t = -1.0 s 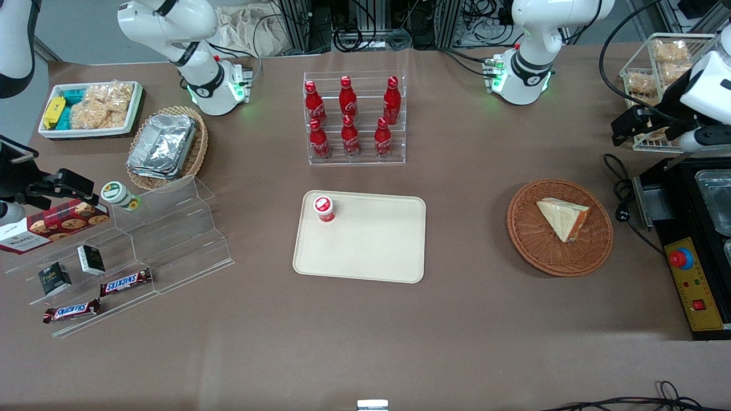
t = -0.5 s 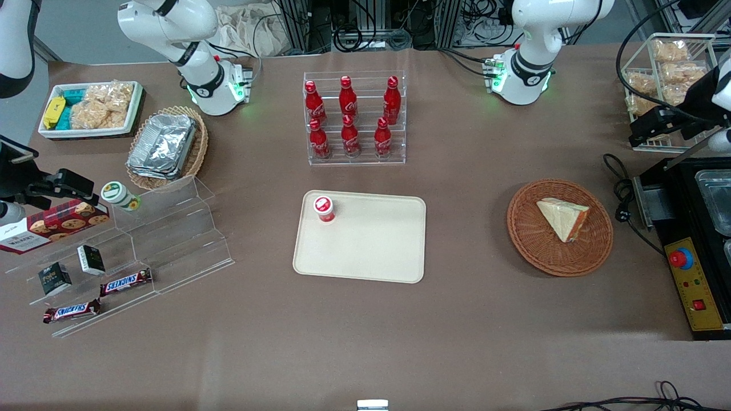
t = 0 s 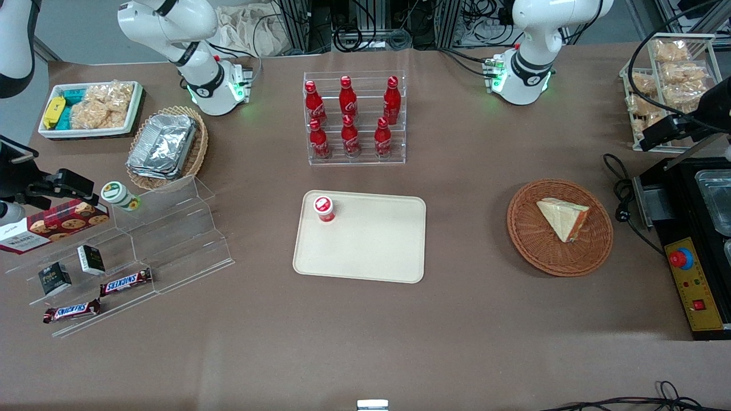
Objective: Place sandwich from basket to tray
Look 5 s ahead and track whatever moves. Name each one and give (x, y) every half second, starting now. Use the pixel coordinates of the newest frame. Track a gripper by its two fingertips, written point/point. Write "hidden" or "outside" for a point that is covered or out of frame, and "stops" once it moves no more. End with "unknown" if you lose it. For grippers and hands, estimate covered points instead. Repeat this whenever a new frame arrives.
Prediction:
triangular sandwich: (563, 218) (563, 218) (563, 218) (563, 218) (563, 218) (566, 218) (583, 218) (554, 182) (480, 157) hidden hidden
gripper: (644, 154)/(689, 145) (630, 182)/(670, 173) (608, 212)/(641, 202) (577, 223)/(605, 214) (566, 229)/(592, 220) (569, 227)/(579, 224) (588, 225)/(598, 222) (552, 188)/(566, 186) (479, 159)/(493, 156) (429, 189)/(441, 187) (406, 227)/(418, 226)

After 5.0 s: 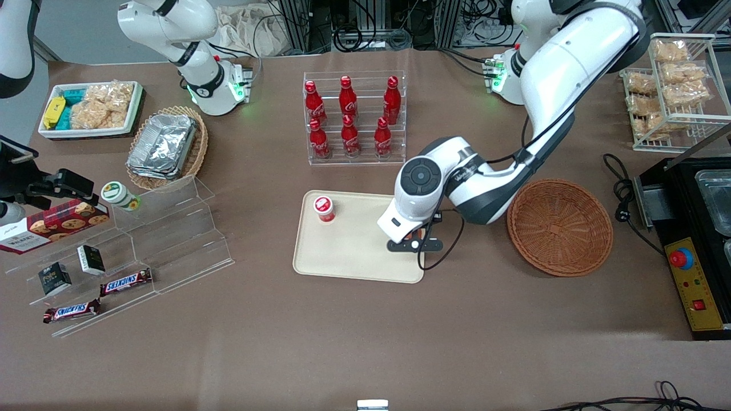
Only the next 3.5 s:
gripper: (406, 229)/(418, 228) (400, 247)/(413, 246) (390, 249)/(421, 248) (399, 243)/(433, 236) (467, 216)/(506, 200) (550, 200)/(593, 184) (625, 189)/(671, 179) (639, 180)/(686, 170)

